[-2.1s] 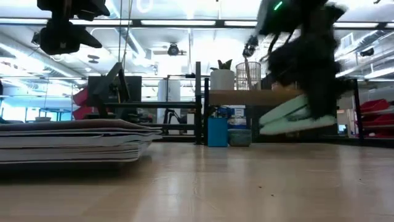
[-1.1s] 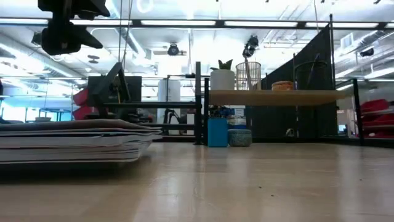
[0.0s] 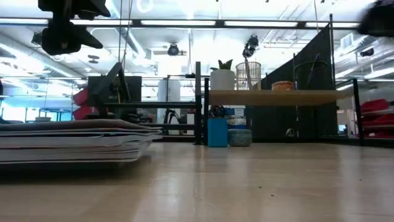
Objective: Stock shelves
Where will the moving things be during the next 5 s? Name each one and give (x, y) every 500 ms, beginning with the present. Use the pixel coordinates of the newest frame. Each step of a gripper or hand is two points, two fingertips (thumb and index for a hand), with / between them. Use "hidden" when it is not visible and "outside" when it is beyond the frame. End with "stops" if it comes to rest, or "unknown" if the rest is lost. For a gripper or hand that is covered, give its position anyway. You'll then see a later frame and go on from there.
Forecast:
small grey container: (239, 138) (239, 138) (239, 138) (239, 138) (239, 138) (240, 138) (243, 138) (266, 111) hidden hidden hidden
left gripper: (103, 47)/(100, 48) (96, 44)/(93, 46) (95, 44)/(92, 45) (95, 44)/(92, 46) (96, 45)/(93, 46) (97, 49)/(94, 50) (99, 48)/(96, 50) (100, 48)/(97, 49) (100, 49)/(97, 51) stops
right gripper: outside (271, 99)/(271, 98) (253, 141)/(253, 134) (244, 147)/(246, 139) (235, 144)/(240, 137) (227, 143)/(236, 136) (228, 142)/(237, 137) (249, 110)/(259, 110) outside outside outside

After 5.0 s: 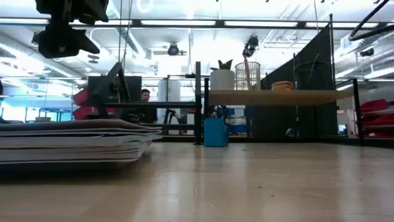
blue tape dispenser: (215, 133) (215, 133) (215, 133) (216, 133) (219, 133) (220, 133) (223, 133) (226, 132) (233, 132) (245, 131) (256, 126)
left gripper: (100, 52)/(97, 54) (143, 48)/(139, 54) (186, 44)/(182, 55) (219, 93)/(208, 94) (229, 122)/(218, 119) (224, 127)/(218, 124) (228, 124)/(221, 122) (231, 129)/(223, 126) (237, 131)/(230, 128) (250, 126)/(243, 124) (267, 113)/(259, 112)
right gripper: outside outside (337, 38)/(335, 41) (338, 28)/(337, 35) (343, 24)/(342, 31) (340, 25)/(339, 31) (339, 26)/(338, 33) (337, 26)/(337, 34) (337, 25)/(336, 33) (336, 32)/(335, 38) (337, 35)/(337, 41)

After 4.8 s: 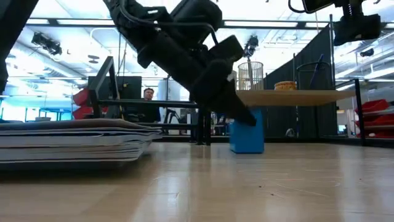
blue tape dispenser: (247, 131) (269, 117) (310, 131) (317, 134) (316, 132) (344, 112) (389, 86) hidden hidden hidden hidden
left gripper: (255, 125)/(248, 124) (283, 94)/(276, 95) (271, 75)/(266, 78) (228, 66)/(223, 68) (199, 66)/(195, 68) (190, 70)/(187, 72) (189, 71)/(186, 73) (187, 67)/(184, 69) (186, 53)/(182, 56) (184, 42)/(180, 45) (183, 43)/(179, 46)
right gripper: (334, 41)/(334, 45) (342, 27)/(341, 34) (306, 31)/(312, 36) (279, 74)/(309, 81) (290, 127)/(339, 130) (335, 110)/(362, 118) (379, 85)/(393, 89) outside outside (322, 22)/(332, 20) (289, 21)/(305, 15)

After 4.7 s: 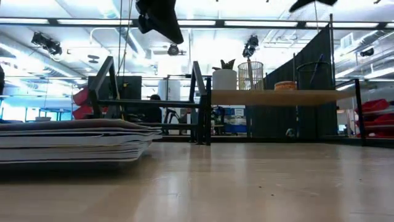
lavender pen: (251, 75) (251, 75) (251, 75) (251, 75) (251, 75) (249, 70) (248, 63) (241, 35) (233, 21) (221, 72) (195, 124)
left gripper: (183, 42)/(179, 44) (183, 44)/(179, 47) (183, 47)/(180, 49) (183, 47)/(180, 50) (183, 47)/(180, 50) (183, 47)/(180, 50) (183, 47)/(180, 50) (181, 34)/(177, 37) (177, 15)/(174, 17) outside outside
right gripper: (289, 12)/(308, 2) (288, 27)/(303, 23) (287, 41)/(298, 43) (253, 44)/(257, 47) (248, 58)/(250, 59) (246, 54)/(249, 55) (243, 45)/(247, 47) (241, 40)/(246, 42) outside (214, 63)/(229, 71) (187, 105)/(198, 107)

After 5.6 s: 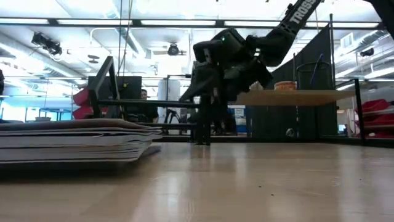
right gripper: (179, 101)/(203, 106) (248, 47)/(262, 47) (282, 37)/(293, 38) (299, 41)/(311, 43) (296, 56)/(306, 58) (308, 52)/(319, 52) (303, 50)/(313, 52) (297, 45)/(307, 48) (313, 42)/(327, 45) (346, 50)/(367, 53) (336, 31)/(354, 36)
human hand: outside outside outside outside outside outside (42, 74)/(46, 69) (31, 58)/(35, 53) (28, 42)/(31, 37) (39, 29)/(43, 23) outside

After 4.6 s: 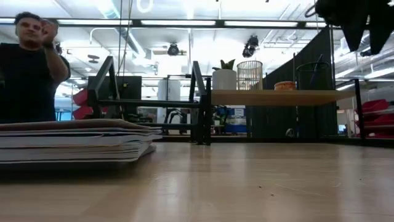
right gripper: (353, 52)/(375, 55) (331, 26)/(349, 32) (321, 15)/(336, 20) (327, 26)/(343, 27) (332, 31)/(348, 31) (323, 47)/(337, 46) (317, 55)/(332, 54) (317, 61)/(327, 60) (319, 60)/(326, 60) (322, 54)/(327, 54) (324, 47)/(329, 47)
human hand: (42, 27)/(45, 20) outside outside outside outside outside (28, 21)/(31, 16) (27, 21)/(30, 16) outside outside outside

